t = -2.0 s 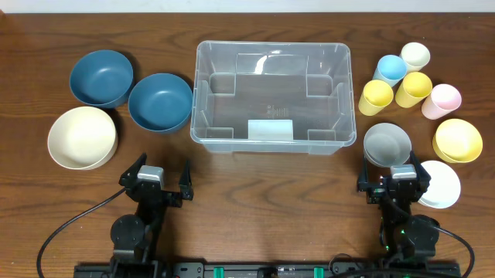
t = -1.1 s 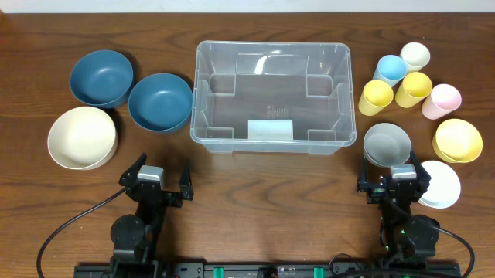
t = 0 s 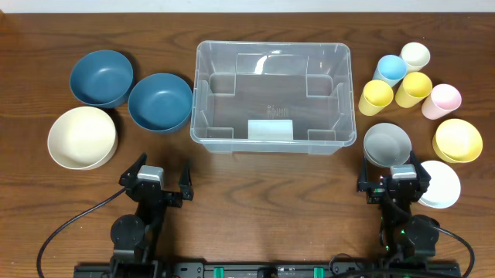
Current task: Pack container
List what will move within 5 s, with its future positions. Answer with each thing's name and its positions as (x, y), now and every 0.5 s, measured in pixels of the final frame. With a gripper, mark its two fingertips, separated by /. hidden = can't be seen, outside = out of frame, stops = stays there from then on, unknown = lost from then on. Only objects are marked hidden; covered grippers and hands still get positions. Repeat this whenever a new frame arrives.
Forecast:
small grey bowl: (387, 145) (387, 145) (387, 145) (387, 145) (387, 145) (387, 145) (387, 145) (377, 151) (375, 157) (396, 133) (362, 99)
robot's right gripper: (364, 157)/(409, 153) (372, 147)/(420, 143) (394, 119)/(448, 112) (383, 110)/(431, 115) (398, 127)/(432, 157) (385, 147)/(411, 178) (381, 155)/(397, 177) (386, 172)/(386, 172) (387, 173)/(387, 173) (412, 152)/(412, 152) (391, 102)/(391, 102)

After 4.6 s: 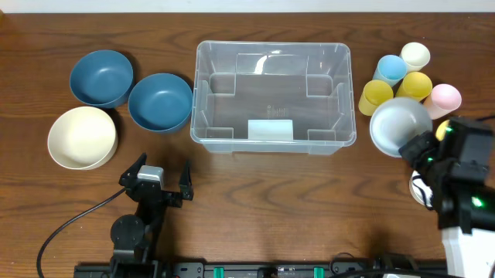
small grey bowl: (401, 127) (352, 92) (317, 69) (315, 78) (307, 80) (305, 85) stops
robot's right gripper: (418, 141)/(418, 141) (374, 92)/(374, 92) (335, 72)/(335, 72) (339, 78)/(339, 78) (323, 83)/(323, 83) (316, 80)/(332, 80) (309, 78)/(329, 76) (346, 60)/(371, 66) (461, 99)/(486, 123) (478, 140)/(493, 166) (469, 137)/(482, 160)

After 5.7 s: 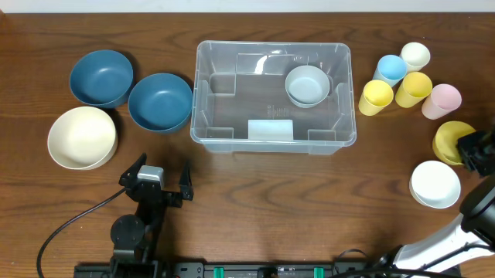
small yellow bowl: (456, 143) (466, 135) (448, 88) (368, 63) (308, 76) (308, 81) stops
robot's right gripper: (464, 163)/(465, 165) (468, 164)/(468, 164) (490, 99)/(490, 99) (370, 65)/(370, 65) (329, 79)/(329, 79) (318, 75)/(339, 78) (317, 74)/(341, 77) (373, 78)/(407, 91) (428, 124)/(461, 152) (431, 169)/(449, 200) (434, 181)/(449, 212)

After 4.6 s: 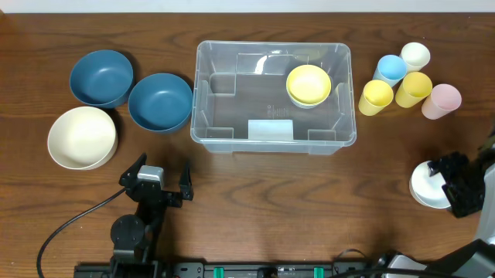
small white bowl: (435, 185) (435, 185) (433, 180) (428, 178) (429, 141) (397, 56) (321, 53) (310, 71) (309, 82) stops
robot's right gripper: (433, 175)/(449, 206) (432, 183)/(448, 213) (435, 195)/(440, 204) (435, 203)/(435, 203) (443, 176)/(443, 176) (410, 63)/(410, 63) (342, 58)/(342, 58) (331, 76)/(332, 76) (317, 76)/(339, 81) (343, 33)/(372, 42) (450, 72)/(472, 95)

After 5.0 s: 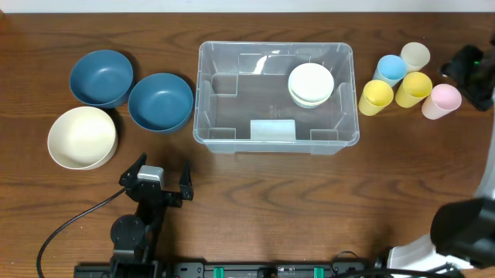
pink cup: (442, 102) (442, 102) (442, 101) (443, 100) (441, 103) (384, 87) (340, 94) (325, 120) (327, 125) stops
robot's right gripper: (450, 72)/(472, 95) (462, 95)/(480, 118) (455, 102)/(471, 121) (456, 109)/(456, 109) (457, 110)/(457, 110) (433, 69)/(433, 69) (346, 99)/(346, 99) (338, 125)/(339, 125) (341, 130)/(342, 130) (339, 129)/(346, 131) (338, 126)/(345, 127)

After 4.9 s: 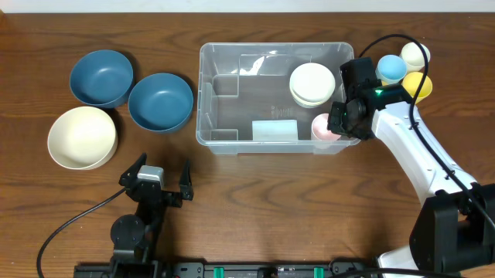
yellow cup: (414, 90) (414, 90) hidden hidden (414, 90) (413, 91) (421, 90) (376, 93) (336, 103) (330, 124) (328, 126)
robot's right gripper: (338, 126)/(346, 128) (336, 114)/(344, 115) (356, 79)/(374, 84) (417, 77)/(432, 87) (422, 89)/(434, 99) (416, 104)/(417, 105) (428, 102)/(428, 102) (392, 85)/(393, 85) (346, 113)/(346, 113) (340, 127)/(351, 130) (337, 123)/(352, 127)

